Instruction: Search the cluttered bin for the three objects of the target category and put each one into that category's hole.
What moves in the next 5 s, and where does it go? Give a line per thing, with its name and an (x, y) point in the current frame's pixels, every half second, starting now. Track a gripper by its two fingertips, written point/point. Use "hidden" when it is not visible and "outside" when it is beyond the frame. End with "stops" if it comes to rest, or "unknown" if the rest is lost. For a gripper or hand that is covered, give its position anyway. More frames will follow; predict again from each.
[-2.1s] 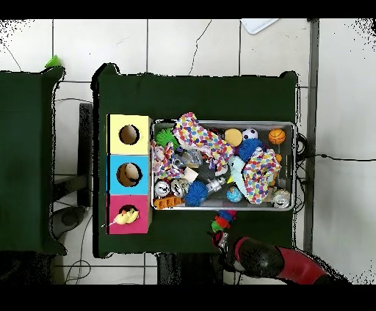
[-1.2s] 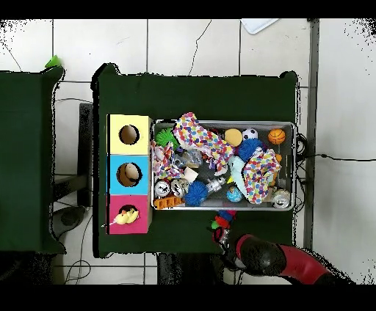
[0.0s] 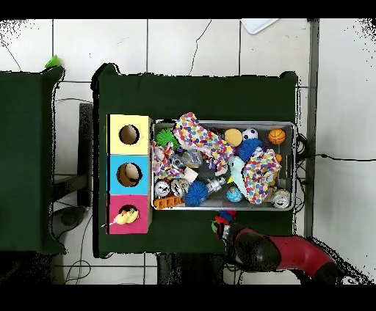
gripper: (220, 224)/(230, 226) (229, 219)/(240, 221) (222, 221)/(233, 223) (214, 221)/(224, 222) (215, 224)/(225, 226) (219, 224)/(229, 227) (223, 225)/(233, 227) (223, 221)/(232, 224) (220, 222)/(229, 225) (216, 219)/(225, 221) (222, 218)/(222, 218)

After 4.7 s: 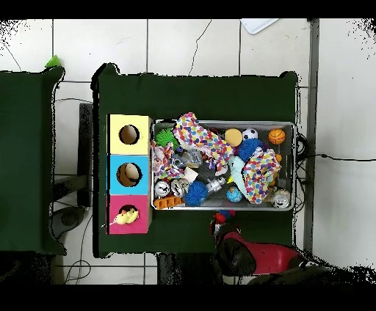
multicolored pom-pom toy: (223, 218) (223, 218) (229, 219) (241, 223) (245, 217) (243, 218) (241, 213) (241, 204) (244, 199) (247, 196) (252, 192)
crumpled polka-dot wrapping paper: (261, 174) (261, 174) (261, 174) (261, 174) (261, 174) (261, 174) (261, 174) (261, 174) (262, 173) (264, 171) (268, 168)
gripper: (221, 218)/(223, 219) (223, 218)/(223, 218) (232, 223)/(232, 223) (244, 228)/(244, 228) (247, 220)/(247, 220) (245, 221)/(245, 221) (244, 215)/(244, 215) (244, 204)/(244, 204) (245, 195)/(245, 195) (248, 194)/(248, 194) (254, 189)/(254, 189)

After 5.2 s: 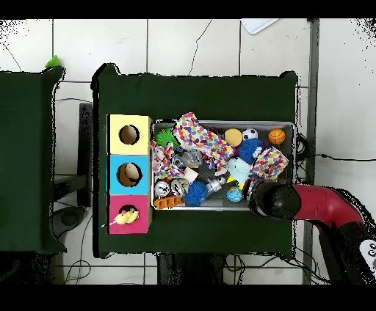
multicolored pom-pom toy: (254, 190) (261, 182) (261, 181) (259, 175) (254, 165) (247, 168) (246, 172) (245, 175) (242, 175) (240, 178) (238, 179)
crumpled polka-dot wrapping paper: (270, 167) (274, 163) (275, 162) (276, 161) (276, 163) (272, 166) (271, 168) (271, 169) (269, 170) stops
gripper: (255, 187)/(255, 187) (262, 181)/(262, 181) (263, 178)/(263, 178) (258, 172)/(261, 172) (248, 165)/(259, 167) (238, 166)/(249, 167) (237, 173)/(248, 173) (236, 177)/(247, 177) (229, 174)/(240, 175) (215, 174)/(226, 175) (206, 170)/(217, 172)

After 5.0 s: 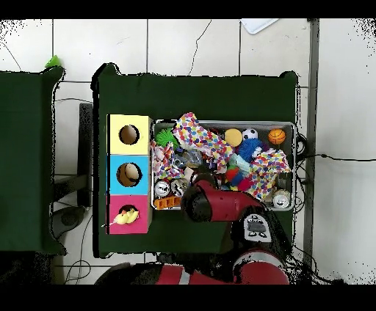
multicolored pom-pom toy: (238, 179) (238, 179) (238, 179) (239, 179) (239, 179) hidden hidden hidden hidden hidden (231, 185)
long polka-dot wrapping paper: (204, 141) (204, 141) (204, 141) (204, 141) (204, 141) (204, 140) (204, 138) (207, 138) (213, 141) (222, 148) (223, 153)
gripper: (206, 170)/(217, 172) (203, 169)/(214, 172) (209, 166)/(220, 169) (211, 163)/(221, 166) (206, 154)/(217, 157) (206, 150)/(217, 153) (211, 147)/(221, 149) (223, 149)/(224, 149) (232, 150)/(233, 150) (241, 160)/(243, 160) (240, 169)/(242, 169)

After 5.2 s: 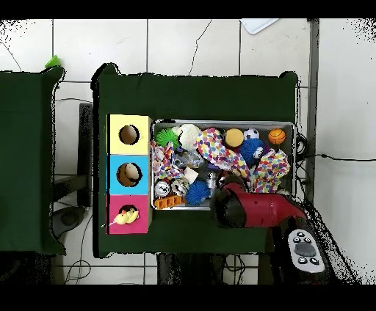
long polka-dot wrapping paper: (223, 156) (232, 166) (243, 176) (246, 181) (244, 186) (231, 201) (220, 216) (206, 224) (194, 222) (185, 221) (182, 221)
orange striped tiger toy: hidden hidden hidden hidden (241, 207) (219, 226) (200, 237) (184, 237) (166, 229) (153, 226) (150, 226)
gripper: (237, 173)/(238, 173) (238, 180)/(240, 180) (255, 192)/(256, 192) (263, 198)/(264, 198) (253, 205)/(254, 205) (226, 230)/(226, 231) (207, 239)/(208, 239) (189, 236)/(190, 236) (173, 225)/(173, 226) (159, 228)/(160, 228) (156, 227)/(157, 228)

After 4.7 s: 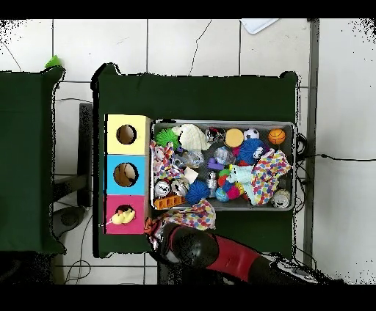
long polka-dot wrapping paper: (183, 221) (182, 221) (184, 220) (187, 220) (190, 221) (191, 220) (186, 217) (179, 211) (173, 205) (166, 199) (154, 194)
orange striped tiger toy: (151, 226) (150, 226) (152, 226) (157, 228) (163, 231) (165, 230) (160, 225) (150, 220) (142, 219) (135, 217) (127, 212)
gripper: (158, 227)/(158, 228) (156, 227)/(157, 228) (158, 227)/(158, 228) (164, 227)/(165, 227) (170, 230)/(171, 231) (175, 231)/(176, 232) (170, 226)/(171, 227) (159, 221)/(160, 222) (150, 221)/(151, 222) (147, 220)/(148, 220) (138, 214)/(138, 214)

